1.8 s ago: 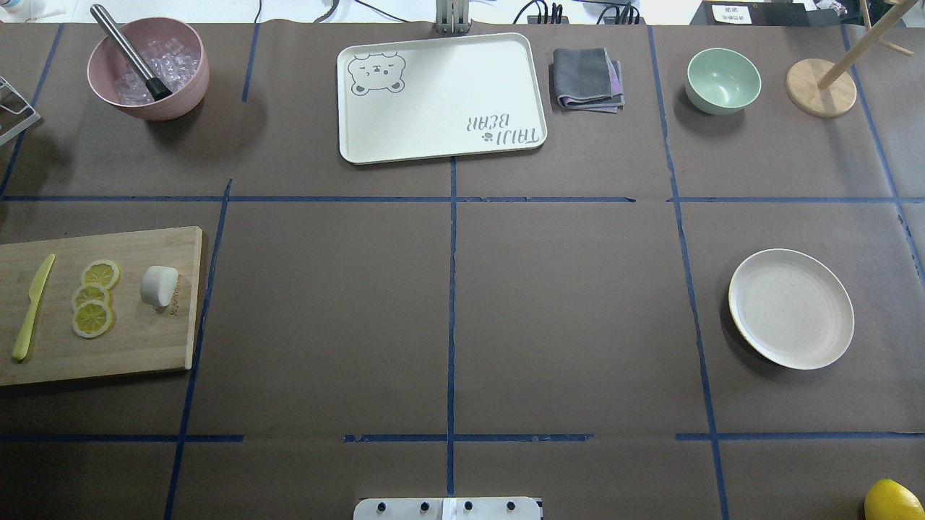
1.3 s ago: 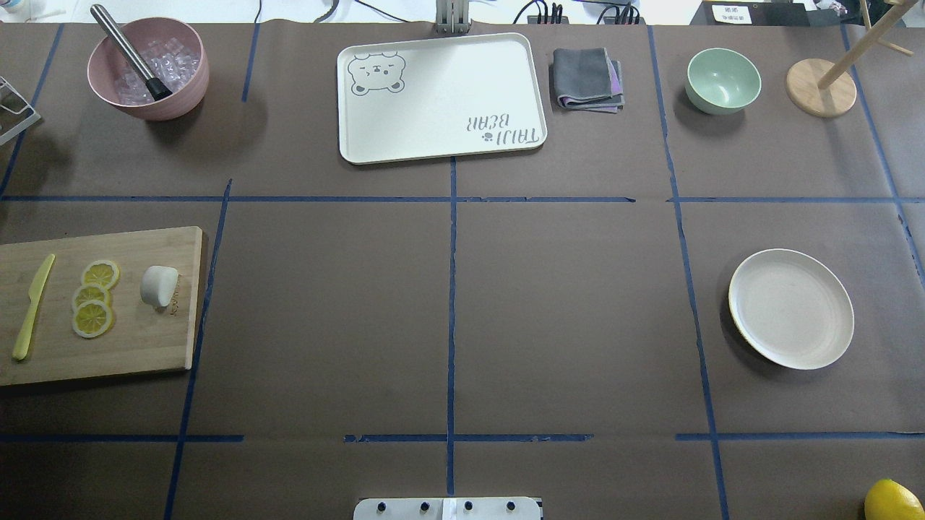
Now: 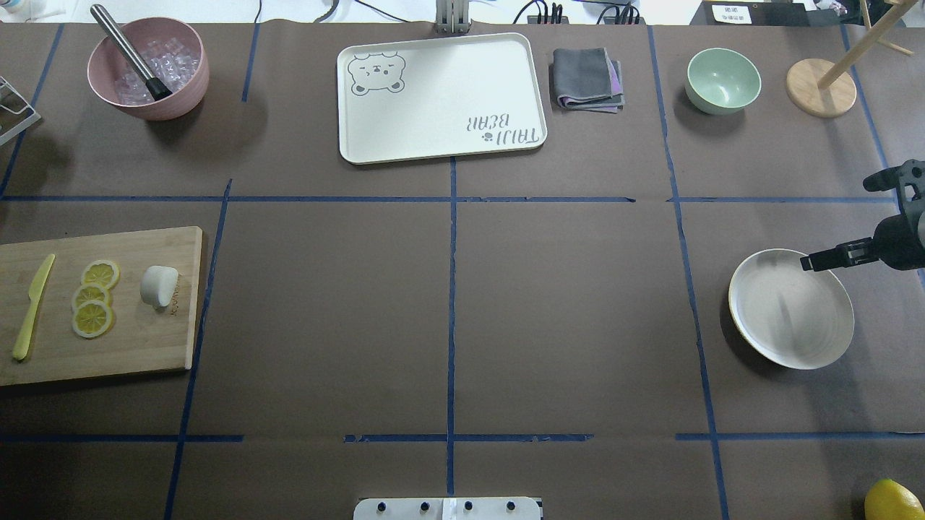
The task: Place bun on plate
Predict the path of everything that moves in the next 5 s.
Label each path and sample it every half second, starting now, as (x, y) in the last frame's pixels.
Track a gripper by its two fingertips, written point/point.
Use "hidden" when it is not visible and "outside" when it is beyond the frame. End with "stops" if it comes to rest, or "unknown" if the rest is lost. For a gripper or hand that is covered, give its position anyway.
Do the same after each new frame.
round cream plate: (791, 309) (791, 309) (792, 309) (780, 308) (720, 301) (594, 285) (476, 280) (439, 296) stops
robot's right gripper: (805, 264)/(850, 253) (813, 284)/(857, 273) (829, 296)/(847, 292) (833, 293)/(836, 292) (793, 276)/(795, 276) (665, 250)/(667, 250) (533, 268)/(535, 268) (494, 289)/(496, 289) (495, 284)/(514, 283) (545, 228)/(598, 222) (696, 187)/(755, 165)

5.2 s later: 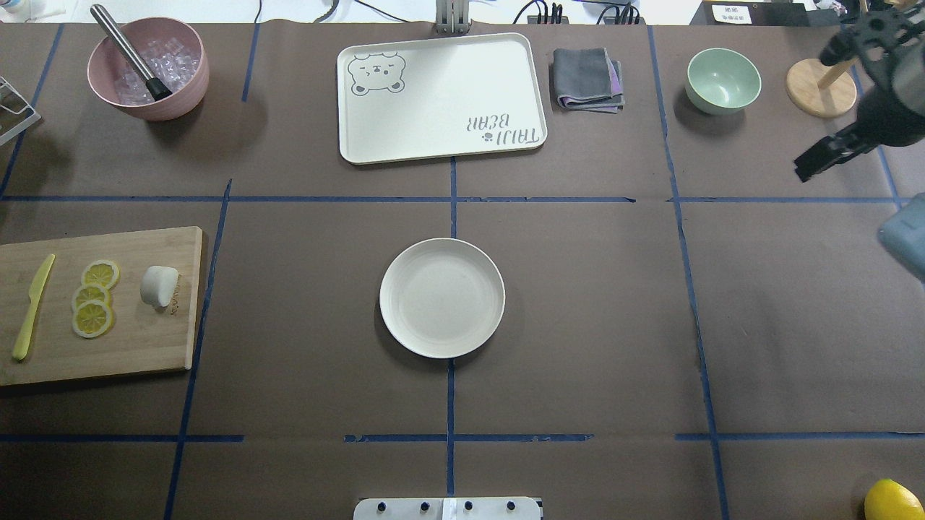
white bun: (159, 286) (159, 286) (159, 286) (159, 286) (159, 286) (158, 286) (156, 287) (168, 281) (204, 266) (342, 256) (427, 290)
robot's left gripper: outside outside outside (28, 201)/(75, 213) (108, 245)/(157, 253) (133, 266)/(182, 273) (140, 273)/(180, 279) (159, 276)/(173, 278) (206, 255)/(214, 255) (352, 241)/(360, 241) (425, 281)/(433, 281)
robot's right gripper: (802, 178)/(860, 152) outside outside stops

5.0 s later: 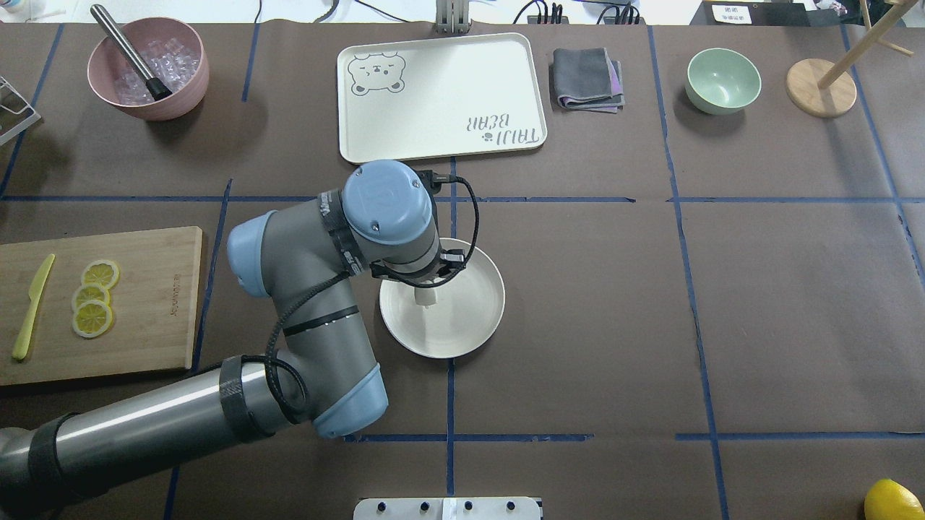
white bun: (425, 287) (445, 316) stops
robot's left gripper: (421, 278)/(429, 277) (447, 307)/(455, 306) (439, 309)/(460, 308) (424, 303)/(472, 302) (380, 279)/(437, 279) (260, 246)/(319, 253) (122, 230)/(185, 227) outside outside outside outside

